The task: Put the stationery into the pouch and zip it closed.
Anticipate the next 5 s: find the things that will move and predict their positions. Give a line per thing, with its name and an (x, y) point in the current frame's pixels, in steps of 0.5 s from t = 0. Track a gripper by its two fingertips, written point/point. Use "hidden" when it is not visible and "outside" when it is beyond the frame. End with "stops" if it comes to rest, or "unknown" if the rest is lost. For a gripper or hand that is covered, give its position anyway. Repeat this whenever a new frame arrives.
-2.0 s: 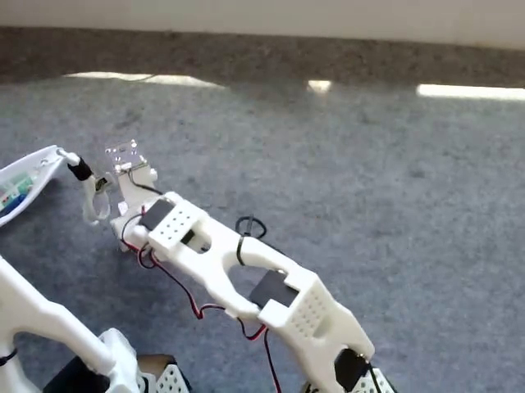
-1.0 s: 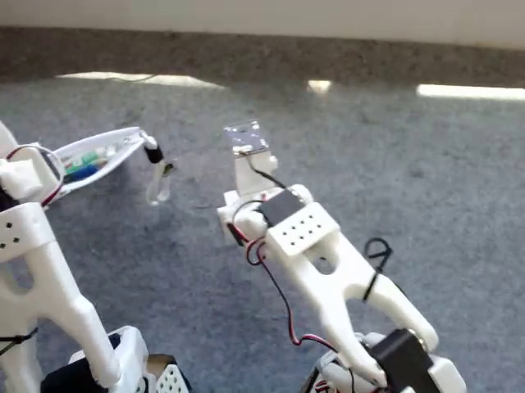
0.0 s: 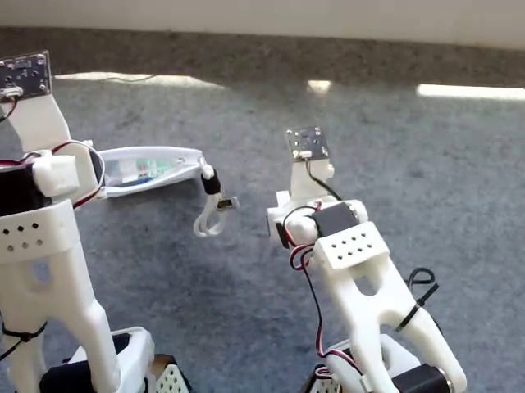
pale lilac eraser: hidden hidden (293, 244) (291, 235) (289, 220) (277, 204) (212, 199) (176, 176) (144, 166) (134, 168) (123, 173)
right gripper: (277, 233)/(310, 223) (277, 237)/(309, 230) (277, 242)/(307, 236) (278, 239)/(304, 234) (278, 229)/(300, 225) (266, 208)/(287, 203) (200, 200)/(221, 190) (160, 179)/(186, 165) (128, 168)/(154, 154) (121, 170)/(138, 152) (124, 191)/(143, 166)

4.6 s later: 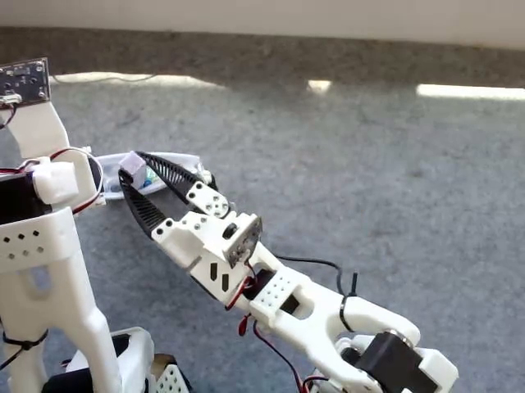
translucent mesh zipper pouch: (145, 174) (140, 175) (136, 176) (136, 176) (136, 176) (136, 176) (136, 177) (136, 177) (138, 180) (140, 185) (141, 189)
pale lilac eraser: (133, 169) (120, 174) (110, 179) (110, 179) (110, 179) (110, 179) (110, 179) (110, 180) (110, 183) (112, 188) hidden
green and white glue stick: (148, 172) (143, 173) (139, 174) (139, 174) (139, 174) (139, 174) (139, 174) (139, 174) (139, 176) (142, 181) hidden
right gripper: (121, 171)/(136, 152) (125, 197)/(145, 170) (135, 223)/(158, 192) (167, 244)/(188, 219) (193, 225)/(214, 203) (189, 215)/(210, 193) (185, 205)/(207, 184) (182, 196)/(204, 175) (184, 190)/(208, 170) (193, 198)/(210, 185) (195, 237)/(207, 225)

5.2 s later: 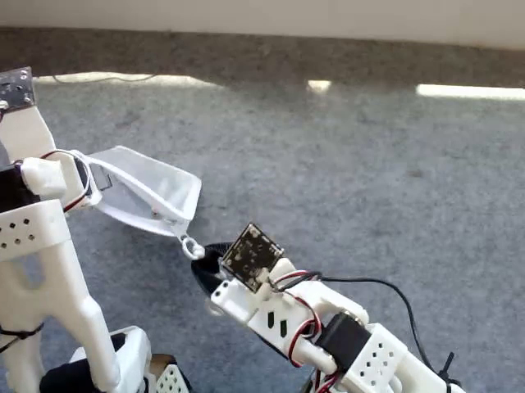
translucent mesh zipper pouch: (141, 190) (167, 193) (194, 197) (220, 201) (244, 219) (264, 199) (276, 190) (285, 191) (293, 193) (294, 199) (291, 194)
pale lilac eraser: hidden hidden hidden hidden (250, 189) (254, 179) hidden hidden hidden hidden hidden
left gripper: (87, 172)/(110, 182) (112, 176)/(148, 190) (136, 181)/(186, 199) (161, 185)/(225, 207) (155, 192)/(220, 214) (138, 201)/(206, 223) (168, 211)/(226, 242) (196, 203)/(246, 238) (226, 205)/(268, 245) (239, 208)/(272, 243) (247, 210)/(266, 230)
right gripper: (194, 261)/(204, 247) (190, 274)/(202, 258) (186, 286)/(200, 269) (183, 299)/(198, 279) (196, 276)/(213, 260) (224, 237)/(244, 223) (244, 216)/(267, 206) (256, 225)/(277, 214) (263, 230)/(284, 218) (262, 237)/(284, 224) (258, 244)/(278, 231)

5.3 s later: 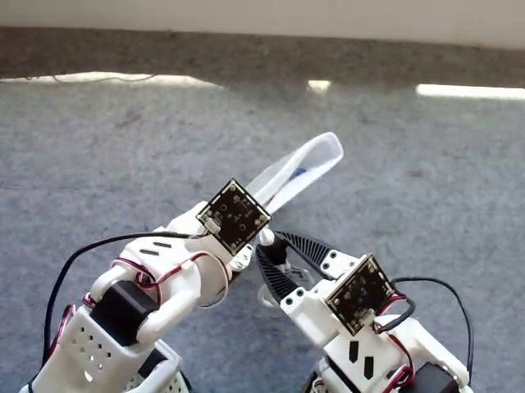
translucent mesh zipper pouch: (288, 182) (288, 179) (287, 179) (282, 182) (276, 185) (272, 183) (271, 190) (266, 196) (266, 195) (266, 193) (266, 189)
left gripper: (256, 211)/(261, 217) (256, 211)/(260, 216) (250, 211)/(255, 216) (242, 212)/(250, 219) (235, 214)/(245, 223) (229, 217)/(252, 236) (226, 214)/(256, 236) (231, 214)/(264, 237) (233, 214)/(256, 230) (234, 212)/(248, 222) (233, 208)/(247, 217)
right gripper: (258, 246)/(276, 233) (278, 205)/(297, 195) (281, 187)/(302, 177) (286, 183)/(306, 174) (290, 180)/(311, 171) (291, 184)/(311, 174) (281, 195)/(301, 185) (274, 203)/(294, 192) (272, 204)/(292, 193) (275, 199)/(296, 189) (284, 187)/(305, 178)

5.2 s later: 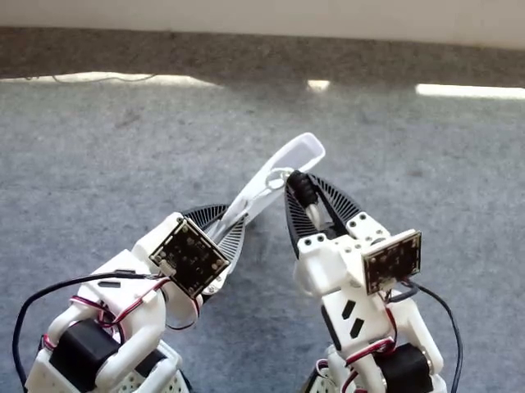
translucent mesh zipper pouch: (266, 188) (263, 186) (262, 184) (262, 182) (264, 183) (261, 185) (241, 183) (175, 175) (94, 168) (151, 190) (190, 237)
left gripper: (233, 206)/(247, 214) (232, 206)/(245, 213) (232, 205)/(244, 213) (231, 204)/(244, 212) (231, 203)/(244, 211) (227, 204)/(240, 211) (203, 198)/(218, 204) (145, 189)/(161, 191) (86, 187)/(100, 186) (150, 193)/(176, 200) (180, 206)/(229, 226)
right gripper: (287, 182)/(308, 174) (305, 163)/(326, 156) (321, 146)/(341, 141) (331, 134)/(350, 130) (339, 132)/(358, 127) (347, 141)/(381, 141) (334, 157)/(392, 160) (311, 163)/(368, 159) (304, 160)/(358, 156) stops

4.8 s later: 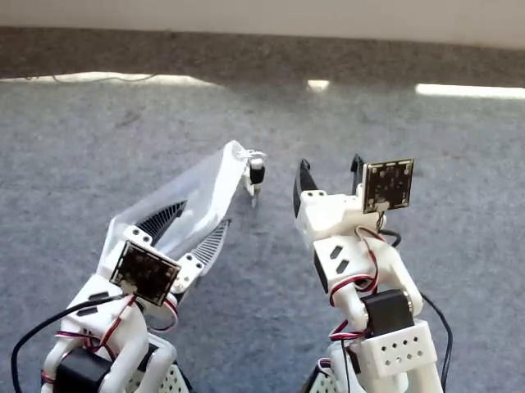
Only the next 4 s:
translucent mesh zipper pouch: (172, 213) (217, 274) stops
left gripper: (185, 201)/(230, 219) (172, 213)/(227, 236) (142, 192)/(162, 197) (127, 173)/(130, 172) (129, 172)/(133, 171) (131, 202)/(136, 201) (126, 232)/(131, 231) (123, 260)/(129, 260) (123, 266)/(129, 266)
right gripper: (304, 160)/(358, 156) (304, 160)/(358, 156) (304, 160)/(327, 157) (310, 157)/(321, 153) (328, 167)/(340, 165) (339, 193)/(351, 192) (339, 228)/(350, 228) (335, 266)/(347, 265) (335, 273)/(347, 273)

